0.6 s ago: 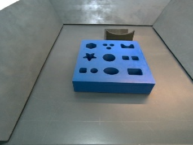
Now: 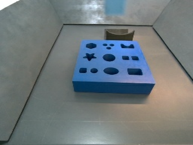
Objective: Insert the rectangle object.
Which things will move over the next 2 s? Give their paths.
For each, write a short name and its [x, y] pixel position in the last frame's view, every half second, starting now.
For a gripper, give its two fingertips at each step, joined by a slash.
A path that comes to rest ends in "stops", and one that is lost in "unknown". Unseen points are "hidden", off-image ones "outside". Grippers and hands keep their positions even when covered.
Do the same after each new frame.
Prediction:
light blue rectangular block: [116, 1] [108, 3] [113, 19] [125, 39] [131, 50]
robot gripper: outside outside [101, 12]/[127, 13] [114, 39]/[136, 40] [122, 50]/[141, 51]

